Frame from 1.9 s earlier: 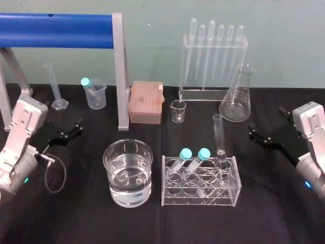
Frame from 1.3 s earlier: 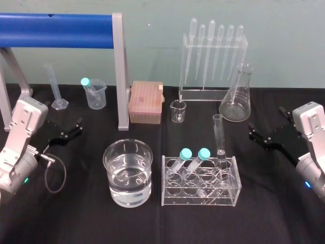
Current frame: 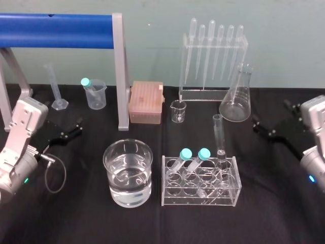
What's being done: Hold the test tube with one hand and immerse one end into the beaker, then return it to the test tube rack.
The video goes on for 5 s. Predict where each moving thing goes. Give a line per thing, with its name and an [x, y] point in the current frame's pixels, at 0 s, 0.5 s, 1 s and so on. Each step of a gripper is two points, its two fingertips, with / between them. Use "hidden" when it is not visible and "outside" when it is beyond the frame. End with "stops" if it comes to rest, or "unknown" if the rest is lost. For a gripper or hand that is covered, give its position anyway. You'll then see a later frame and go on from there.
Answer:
clear glass test tube: [221, 149] [221, 149] [221, 149] [221, 149] [221, 149] [221, 149] [221, 149] [222, 149] [222, 148] [224, 142] [225, 106]
robot's right gripper: [253, 115]/[283, 102] [252, 65]/[277, 53] [220, 104]/[240, 85] [208, 125]/[227, 107] [204, 130]/[222, 112] [202, 130]/[221, 112] [202, 130]/[221, 112] [205, 126]/[217, 115] [210, 123]/[215, 119] [212, 115]/[217, 111] [220, 74]/[225, 70]

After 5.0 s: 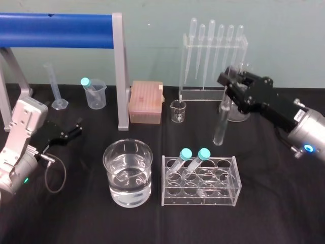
clear glass test tube: [225, 106] [210, 95] [211, 94] [211, 94] [212, 94] [199, 87] [167, 71] [139, 104] [125, 126] [122, 135] [121, 139]
robot's right gripper: [220, 74]/[225, 70] [204, 64]/[209, 60] [205, 64]/[210, 60] [205, 64]/[210, 59] [205, 64]/[210, 59] [204, 58]/[209, 54] [161, 35]/[164, 29] [113, 78]/[115, 71] [108, 98]/[111, 91] [102, 110]/[106, 103] [103, 117]/[107, 111]

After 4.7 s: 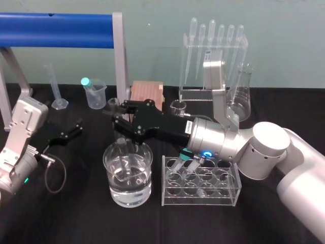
clear glass test tube: [120, 138] [121, 140] [122, 143] [123, 145] stops
robot's right gripper: [102, 112]/[105, 106] [104, 119]/[107, 113] stops

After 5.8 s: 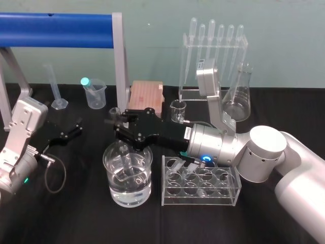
clear glass test tube: [123, 145] [123, 145] [123, 145] [123, 145] [123, 145] [123, 142] [150, 126] [195, 103] [234, 90] [247, 116] [240, 121]
robot's right gripper: [104, 122]/[107, 116] [104, 122]/[107, 116] [104, 122]/[107, 116] [104, 122]/[107, 116] [104, 122]/[107, 116] [104, 122]/[107, 116] [108, 90]/[112, 84] [157, 31]/[161, 25] [234, 52]/[240, 48] [244, 82]/[250, 79] [233, 96]/[238, 93]

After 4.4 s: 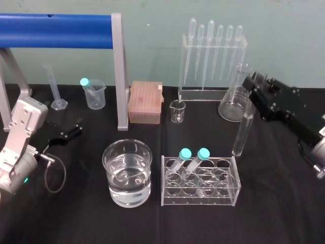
clear glass test tube: [248, 114] [241, 120] [234, 126] [230, 133] [227, 142] [226, 144] [226, 146] [224, 148] stops
robot's right gripper: [246, 76]/[252, 74] [235, 94]/[240, 91] [229, 95]/[234, 92] [223, 99]/[228, 96] [219, 112]/[224, 109] [218, 117]/[222, 114] [214, 117]/[224, 111] [210, 120]/[229, 108] [210, 104]/[231, 92] [265, 38]/[296, 30] [250, 110]/[277, 106]

